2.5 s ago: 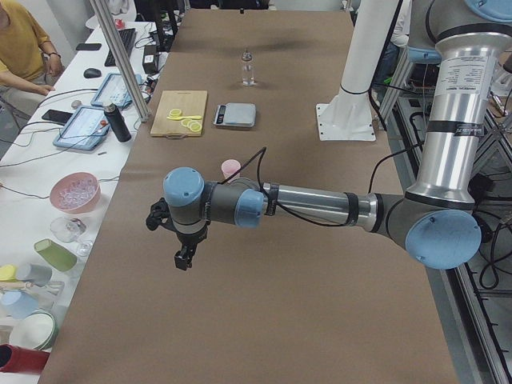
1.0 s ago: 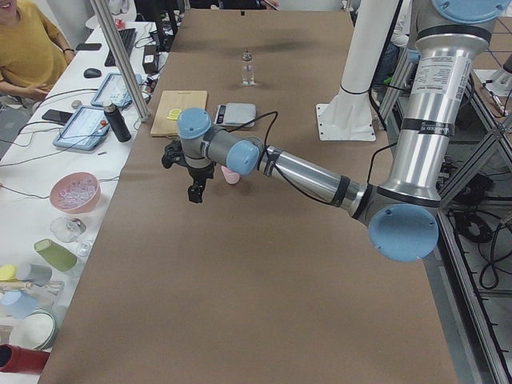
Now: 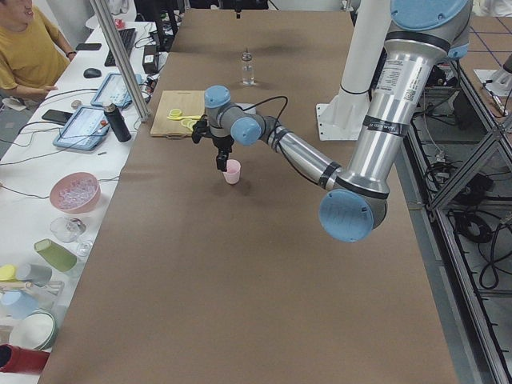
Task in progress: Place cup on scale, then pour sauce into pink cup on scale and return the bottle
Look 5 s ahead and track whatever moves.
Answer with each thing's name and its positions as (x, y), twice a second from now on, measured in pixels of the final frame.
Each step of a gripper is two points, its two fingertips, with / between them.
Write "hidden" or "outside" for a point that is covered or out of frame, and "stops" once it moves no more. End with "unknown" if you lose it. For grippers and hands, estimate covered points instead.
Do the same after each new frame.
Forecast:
pink cup: (231, 171) (231, 171) (231, 171) (231, 171) (231, 171) (231, 170) (230, 159) (229, 148) (232, 124) (235, 99) (237, 100)
robot's left gripper: (224, 171)/(229, 153) (226, 177)/(231, 161) (225, 176)/(228, 164) (226, 175)/(228, 164) (226, 178)/(228, 168) (228, 179)/(230, 170) (230, 172)/(230, 172) (227, 151)/(227, 151) (231, 125)/(231, 125) (237, 105)/(237, 105) (238, 101)/(238, 101)

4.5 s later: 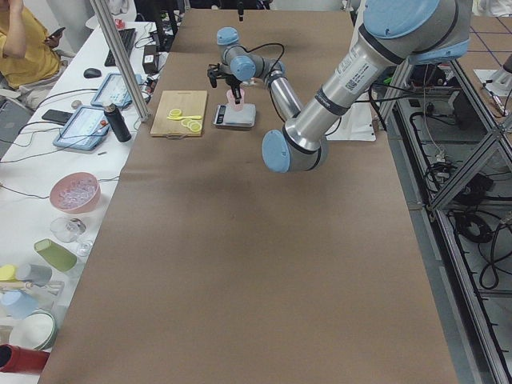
robot's left gripper: (237, 105)/(237, 105) (238, 101)/(238, 101) (240, 104)/(240, 104) (241, 105)/(241, 105) (241, 106)/(241, 105) (241, 104)/(240, 96) (239, 109)/(237, 94) (225, 125)/(227, 109) (212, 145)/(217, 129) (208, 151)/(215, 135) (207, 152)/(214, 136)
robot's right gripper: (241, 19)/(239, 12) (241, 19)/(240, 12) (242, 19)/(240, 12) (242, 19)/(241, 12) (242, 19)/(241, 12) (242, 19)/(241, 12) (242, 17)/(239, 10) (247, 17)/(243, 10) (254, 23)/(247, 18) (257, 32)/(248, 27) (255, 40)/(245, 35)

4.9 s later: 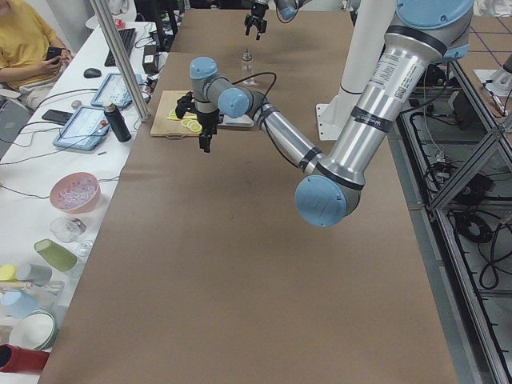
robot's right gripper: (256, 38)/(246, 34) (252, 43)/(244, 37) (257, 42)/(249, 37) (259, 41)/(249, 33) (257, 43)/(247, 35) (260, 52)/(250, 45) (263, 57)/(253, 49) (264, 61)/(253, 53) (262, 65)/(251, 58) (260, 65)/(249, 57) (255, 64)/(245, 55)

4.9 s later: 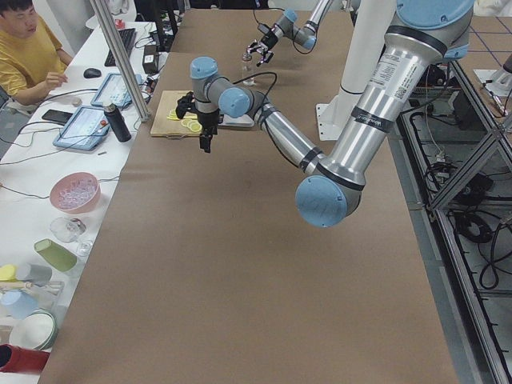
robot's right gripper: (255, 63)/(245, 55) (254, 65)/(244, 57) (253, 67)/(244, 59) (251, 67)/(243, 58) (249, 66)/(242, 57) (250, 69)/(242, 59) (250, 71)/(243, 61) (250, 71)/(243, 61) (248, 73)/(241, 63) stops

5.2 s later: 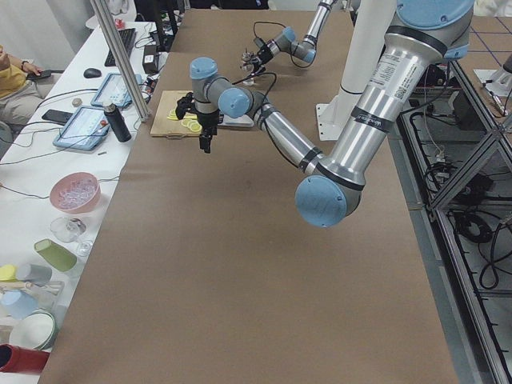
clear glass sauce bottle: (247, 69) (247, 69) (247, 68) (246, 67) (244, 65) (244, 58) (245, 51) (244, 48) (244, 47) (244, 48) (243, 51)
robot's left gripper: (207, 153)/(214, 136) (208, 153)/(214, 136) (207, 153)/(214, 136) (207, 152)/(214, 136) (208, 152)/(214, 136) (208, 152)/(214, 136) (208, 154)/(215, 137) (208, 156)/(215, 140) (208, 168)/(217, 152) (208, 185)/(220, 169) (209, 197)/(221, 180)
robot's right gripper: (246, 75)/(239, 66) (245, 75)/(239, 66) (244, 74)/(239, 67) (243, 73)/(238, 67) (241, 71)/(236, 64) (239, 66)/(234, 58) (241, 58)/(237, 49) (243, 53)/(238, 42) (242, 54)/(236, 42) stops

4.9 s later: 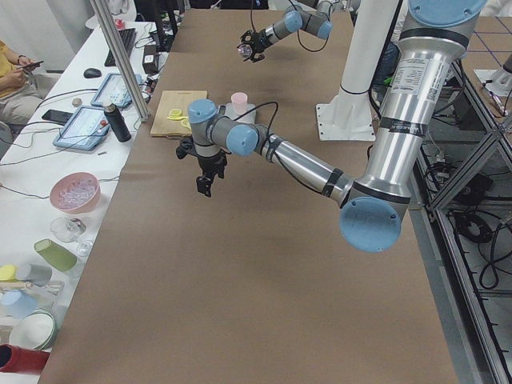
clear glass sauce bottle: (243, 50) (242, 55) (240, 59) (237, 63) (235, 66) (235, 69) stops
robot's left gripper: (209, 196)/(221, 179) (208, 203)/(221, 186) (210, 212)/(223, 194) (209, 218)/(223, 199) stops
robot's right gripper: (242, 57)/(236, 45) (241, 58)/(235, 46) (238, 62)/(232, 50) (234, 65)/(228, 53) (232, 69)/(226, 57) (232, 71)/(226, 59) (233, 71)/(227, 60) (234, 71)/(228, 59) stops

